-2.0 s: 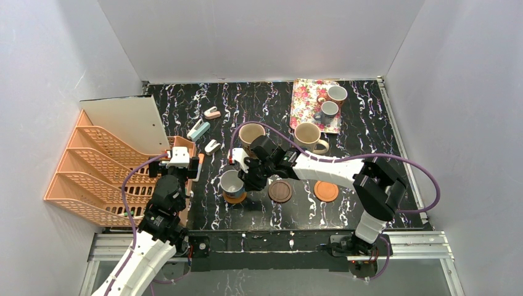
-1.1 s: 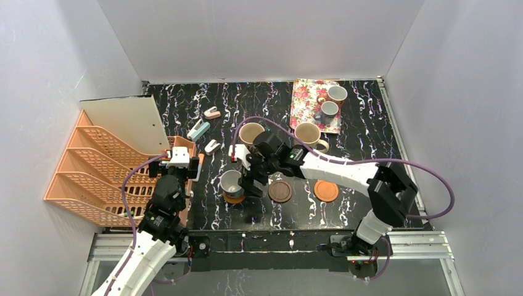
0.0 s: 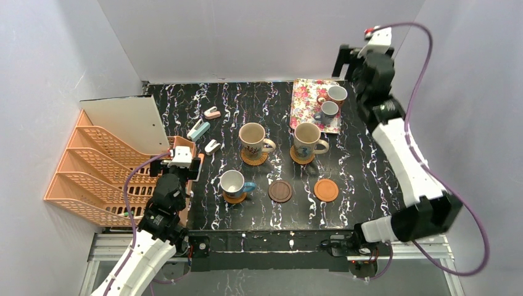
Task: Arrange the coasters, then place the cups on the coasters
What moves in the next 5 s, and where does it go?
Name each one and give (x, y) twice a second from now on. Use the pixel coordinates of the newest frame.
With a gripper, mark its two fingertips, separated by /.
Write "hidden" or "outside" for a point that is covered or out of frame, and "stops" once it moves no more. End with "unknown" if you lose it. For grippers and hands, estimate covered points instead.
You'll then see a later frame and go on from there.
robot's right gripper: (339, 59)/(367, 61) (321, 88)/(342, 93) (321, 93)/(342, 97) (320, 103)/(340, 106) (320, 110)/(341, 112) (320, 112)/(341, 113) (320, 114)/(341, 115) (319, 103)/(340, 103) (318, 108)/(339, 106) stops

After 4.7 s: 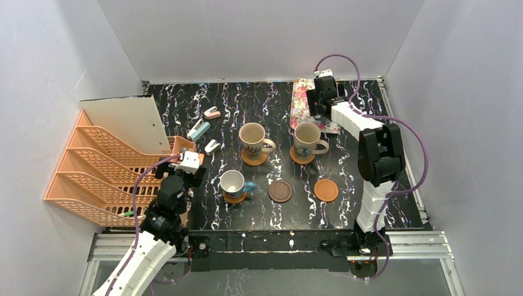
robot's right gripper: (319, 110)/(340, 106) (318, 109)/(339, 105) (319, 111)/(340, 107) (323, 110)/(344, 107) (326, 115)/(347, 111) (325, 119)/(347, 117) (325, 121)/(347, 120) (322, 115)/(343, 117) (324, 120)/(343, 121) (326, 119)/(343, 119) (330, 121)/(340, 122)

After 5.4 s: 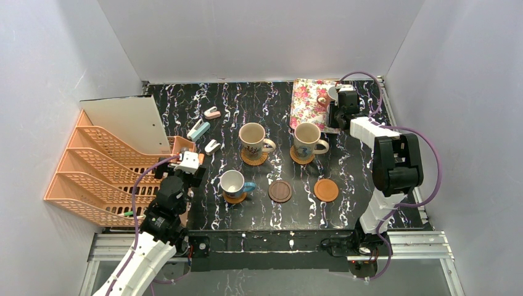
small grey cup: (333, 116) (333, 115) (336, 109) (341, 98) (334, 93) (316, 103) (302, 116) (288, 130) (279, 146) (278, 166) (280, 176)
robot's right gripper: (332, 122)/(339, 122) (334, 121)/(337, 121) (337, 120)/(340, 120) (342, 108)/(345, 108) (335, 105)/(338, 104) (320, 113)/(322, 111) (309, 124)/(311, 122) (293, 139)/(294, 136) (288, 150)/(288, 147) (287, 170)/(287, 167) (289, 179)/(290, 176)

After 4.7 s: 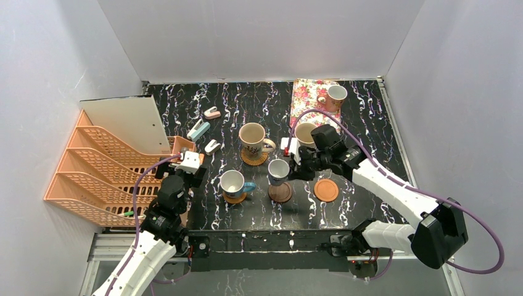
small grey cup: (278, 173) (280, 177) (281, 179) (281, 181) (280, 182) stops
robot's right gripper: (288, 176)/(288, 173) (292, 181)/(292, 178) (291, 182)/(292, 180) (290, 183)/(291, 181) (291, 185)/(291, 182) stops

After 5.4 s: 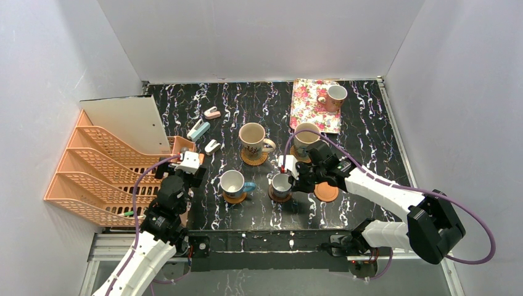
robot's right gripper: (291, 189)/(292, 186) (291, 190)/(292, 185) (291, 194)/(292, 183) (291, 196)/(294, 173) (297, 161)/(310, 140) (343, 99)/(369, 97) (336, 69)/(359, 70) (319, 70)/(341, 66) (319, 83)/(339, 76) (319, 95)/(338, 86) (325, 100)/(345, 91)

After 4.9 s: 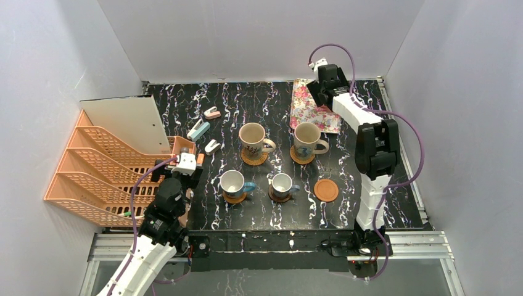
robot's right gripper: (325, 99)/(344, 89) (325, 95)/(346, 90) (321, 88)/(342, 83) (322, 95)/(342, 88) (322, 100)/(342, 92) (329, 105)/(349, 97) (326, 99)/(347, 93) (336, 104)/(358, 103) (333, 104)/(353, 104) (331, 105)/(349, 105) (330, 106)/(345, 107)

